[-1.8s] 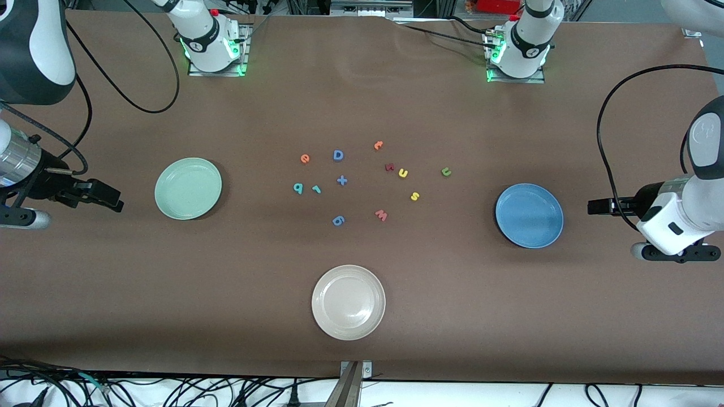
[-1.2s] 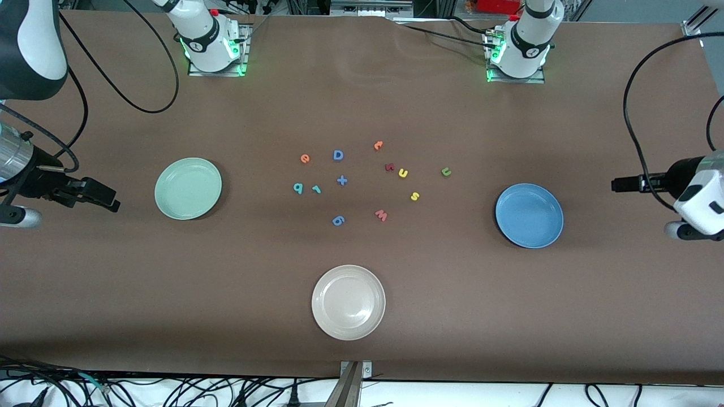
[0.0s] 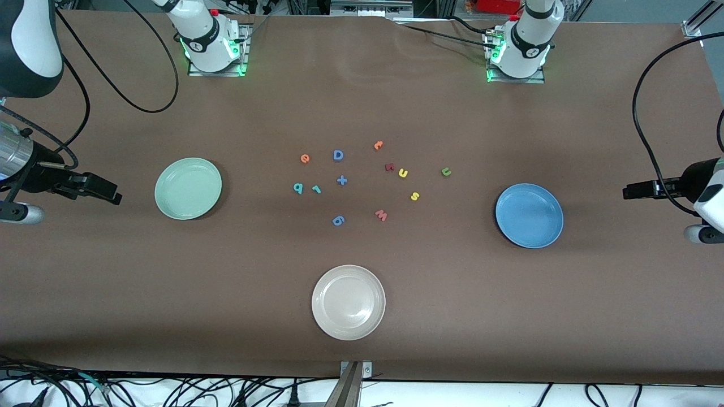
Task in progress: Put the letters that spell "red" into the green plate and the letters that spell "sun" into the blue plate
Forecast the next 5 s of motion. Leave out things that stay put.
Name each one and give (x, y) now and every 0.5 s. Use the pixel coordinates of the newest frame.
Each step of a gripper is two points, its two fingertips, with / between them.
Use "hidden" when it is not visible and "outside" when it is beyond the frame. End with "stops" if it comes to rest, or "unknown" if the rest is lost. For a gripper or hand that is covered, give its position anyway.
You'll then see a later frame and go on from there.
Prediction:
robot's left gripper: (626, 193)/(669, 190) (617, 171)/(664, 172) (606, 155)/(653, 157) (617, 152)/(664, 154) (619, 156)/(665, 156) (618, 156)/(664, 157) (615, 159)/(660, 160) (612, 166)/(657, 167) stops
robot's right gripper: (80, 196)/(119, 201) (80, 196)/(119, 201) (80, 196)/(119, 201) (82, 198)/(120, 203) (83, 199)/(121, 204) (84, 199)/(122, 204) (84, 199)/(122, 204) (86, 199)/(124, 204) (87, 200)/(125, 205) (86, 197)/(125, 202) (99, 190)/(135, 199)

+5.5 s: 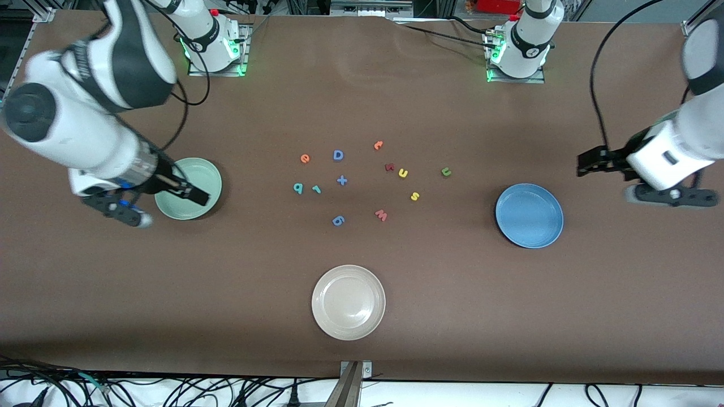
robot's left gripper: (576, 172)/(620, 176) (480, 180)/(517, 187) (446, 190)/(478, 199) (434, 176)/(463, 181) (429, 171)/(457, 175) (430, 170)/(457, 174) (432, 170)/(456, 173) (438, 172)/(448, 174) (438, 174)/(448, 175) (469, 187)/(480, 188) (519, 204)/(530, 206)
robot's right gripper: (176, 186)/(208, 201) (252, 180)/(279, 193) (278, 181)/(303, 191) (288, 178)/(309, 186) (287, 187)/(300, 191) (288, 192)/(303, 196) (291, 190)/(305, 195) (293, 191)/(302, 194) (295, 192)/(301, 194) (297, 193)/(299, 194) (278, 191)/(281, 192)

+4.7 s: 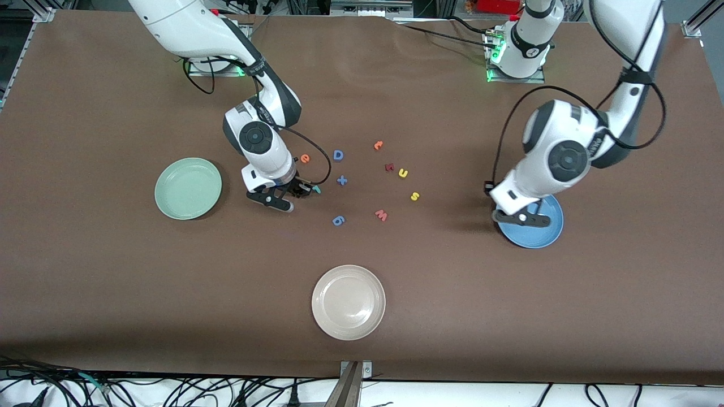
robot's left gripper: (493, 195)/(504, 197) (528, 212)/(539, 213) (507, 215)/(536, 219) (441, 201)/(471, 200) (402, 196)/(431, 193) (403, 199)/(430, 195) (409, 200)/(420, 198) (410, 200)/(419, 199) (444, 209)/(453, 208) (507, 219)/(517, 219) (521, 221)/(544, 223)
robot's right gripper: (296, 194)/(299, 195) (252, 188)/(255, 189) (185, 178)/(188, 179) (182, 175)/(184, 176) (186, 174)/(189, 175) (180, 171)/(194, 177) (190, 164)/(211, 174) (254, 157)/(272, 171) (298, 161)/(312, 177) (303, 153)/(316, 168) (299, 149)/(311, 163)

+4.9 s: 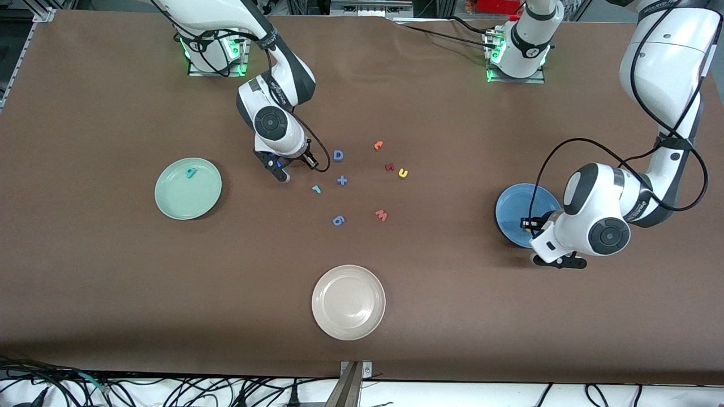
robot's left gripper: (526, 221)/(544, 223) (473, 212)/(504, 212) (417, 197)/(445, 191) (406, 191)/(427, 172) (397, 189)/(414, 168) (396, 183)/(411, 162) (393, 180)/(407, 160) (394, 178)/(405, 161) (396, 179)/(405, 165) stops
robot's right gripper: (300, 149)/(312, 162) (298, 153)/(310, 166) (296, 151)/(308, 164) (298, 154)/(309, 167) (301, 153)/(311, 165) (302, 154)/(311, 164) (305, 156)/(310, 162) (284, 168)/(290, 174) (226, 174)/(234, 179) (198, 176)/(206, 181) (198, 178)/(205, 182)

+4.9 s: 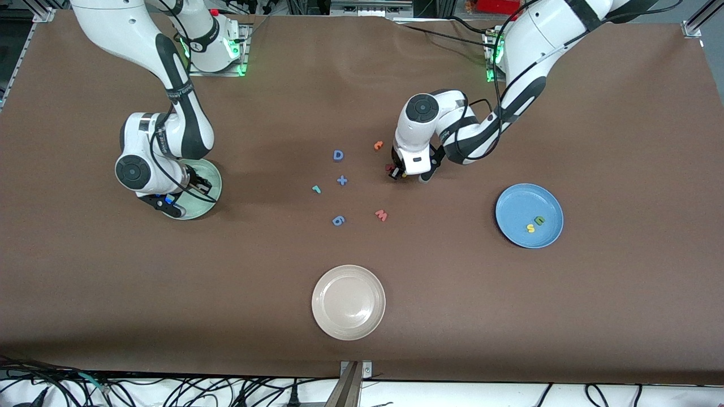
yellow letter u: (403, 173) (413, 192) hidden hidden hidden hidden (529, 209) stops
robot's left gripper: (398, 175)/(402, 169) (406, 193)/(410, 186) (421, 211)/(425, 204) (469, 212)/(477, 208) (517, 212)/(526, 211) (527, 214)/(545, 212) (533, 219)/(566, 216) (588, 220)/(622, 223) (618, 190)/(655, 193) (619, 160)/(664, 164) (620, 153)/(667, 157)
robot's right gripper: (197, 178)/(205, 182) (196, 178)/(207, 184) (213, 174)/(237, 192) (265, 179)/(287, 198) (294, 174)/(320, 187) (304, 181)/(326, 197) (306, 182)/(322, 197) (310, 185)/(321, 196) stops

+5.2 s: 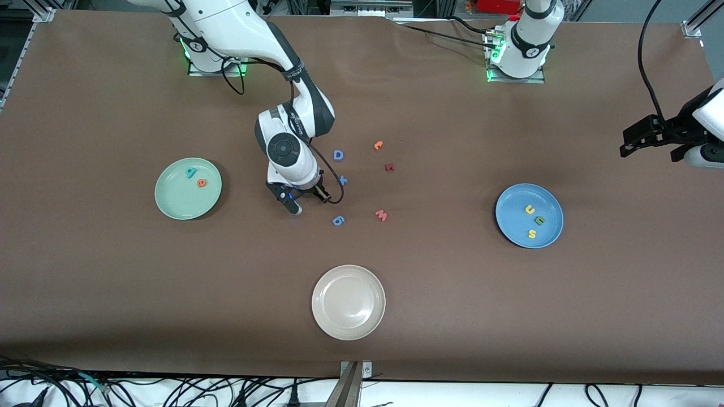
robot's right gripper: (314, 186)/(324, 196) (314, 185)/(324, 196) (317, 188)/(322, 194) (316, 189)/(322, 195) (290, 188)/(296, 195) (211, 183)/(219, 188) (164, 186)/(172, 190) (174, 186)/(181, 190) (174, 186)/(186, 192) (157, 184)/(181, 198) (118, 178)/(145, 192)

